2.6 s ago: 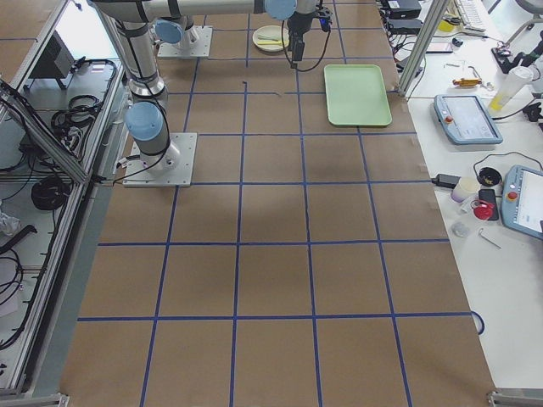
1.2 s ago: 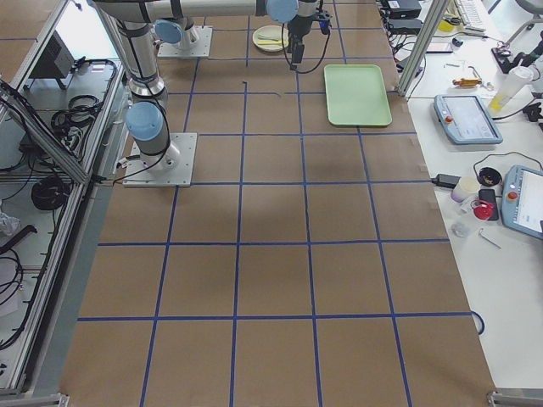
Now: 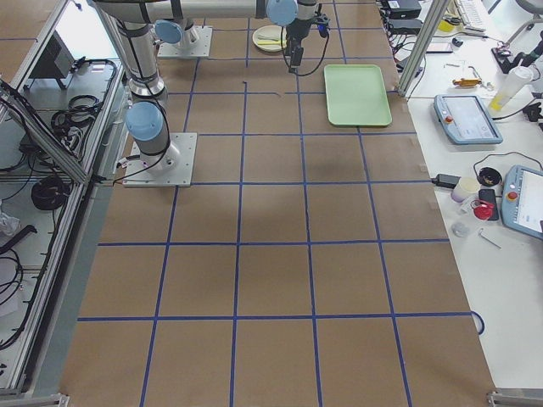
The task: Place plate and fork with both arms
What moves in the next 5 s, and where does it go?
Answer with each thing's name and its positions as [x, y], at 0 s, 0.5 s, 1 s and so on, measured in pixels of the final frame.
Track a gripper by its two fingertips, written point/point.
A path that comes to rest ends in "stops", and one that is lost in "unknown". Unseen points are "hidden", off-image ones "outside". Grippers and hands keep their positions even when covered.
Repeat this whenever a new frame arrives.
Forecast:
robot's left gripper: [294, 0]/[293, 11] [294, 1]/[293, 12] [294, 2]/[293, 13] [295, 2]/[294, 12] [296, 0]/[296, 11] outside/[296, 2] outside [277, 9]/[278, 17] [273, 20]/[273, 26] [272, 22]/[271, 27] [270, 25]/[270, 26]

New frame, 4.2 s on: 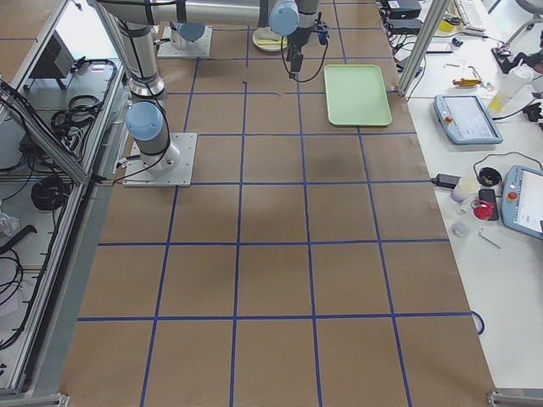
cream round plate: [271, 38] [271, 38] [273, 38] [276, 38] [292, 39] [309, 39] [325, 40] [339, 57] [354, 74] [360, 83] [360, 87]
yellow plastic fork: [271, 42] [271, 42] [273, 42] [275, 42] [291, 43] [307, 44] [323, 45] [338, 62] [353, 79] [359, 89] [358, 92]
pale green spoon: [270, 37] [270, 37] [272, 37] [274, 36] [290, 37] [305, 38] [321, 39] [335, 57] [349, 74] [355, 84] [354, 87]
robot's left gripper: [272, 21]/[273, 28] [271, 22]/[270, 27] [271, 24]/[271, 25] [276, 21]/[276, 21] [280, 15]/[280, 15] [294, 15]/[294, 15] [313, 25]/[313, 25] [334, 40]/[335, 40] [346, 60]/[347, 61] [347, 76]/[347, 76] [346, 77]/[348, 78]

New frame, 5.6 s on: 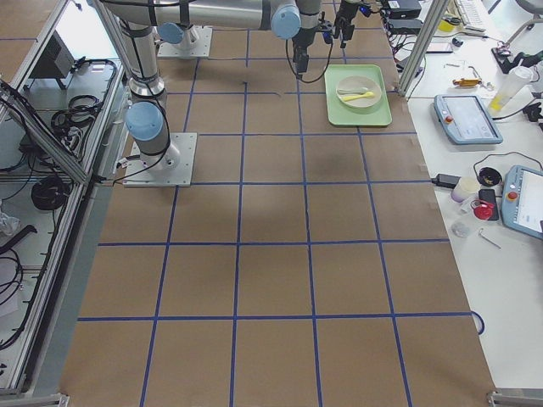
robot's left gripper: [337, 39]/[343, 48] [316, 16]/[320, 27] [307, 2]/[311, 14] outside outside/[291, 2] outside/[292, 12] [287, 4]/[292, 17] stops
robot's right gripper: [295, 63]/[298, 79] [311, 66]/[314, 82] [326, 70]/[330, 86] [333, 75]/[338, 91] [342, 78]/[347, 92] [349, 85]/[354, 95] [351, 89]/[356, 98] [350, 93]/[354, 101] [349, 94]/[353, 102] [350, 97]/[352, 100] [352, 94]/[352, 95]

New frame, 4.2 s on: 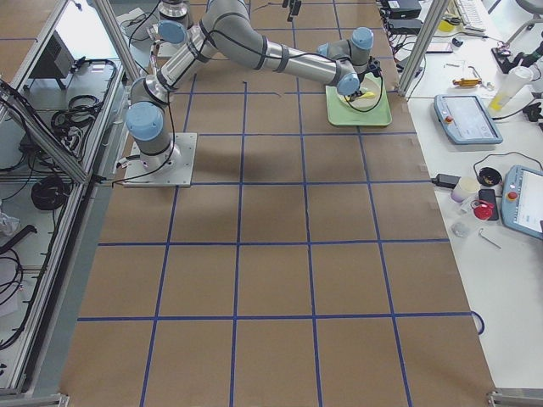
yellow plastic fork: [357, 97] [358, 95] [358, 93] [360, 89] [361, 97] [361, 109] [361, 121] stops
robot's left gripper: [285, 6]/[290, 19] [285, 7]/[289, 20] [285, 7]/[289, 20] [286, 7]/[290, 20] [286, 7]/[290, 19] [286, 7]/[290, 20] [286, 8]/[290, 21] [290, 2]/[296, 15] outside/[304, 2] outside/[302, 5] outside/[298, 7]
robot's right gripper: [349, 95]/[352, 102] [351, 96]/[352, 98] [352, 93]/[352, 94] [355, 88]/[355, 89] [360, 98]/[360, 99] [358, 114]/[358, 115] [356, 112]/[356, 112] [334, 85]/[337, 93] [317, 59]/[323, 73] [306, 55]/[311, 71] [297, 56]/[300, 72]

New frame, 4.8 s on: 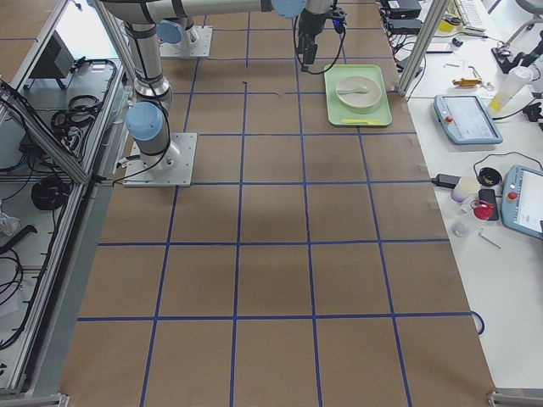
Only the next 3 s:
robot's left gripper: outside/[299, 8] outside/[298, 4] outside/[297, 3] outside/[291, 5] outside/[285, 3] stops
robot's right gripper: [300, 55]/[304, 72] [290, 56]/[293, 72] [287, 56]/[288, 72] [286, 48]/[288, 65] stops

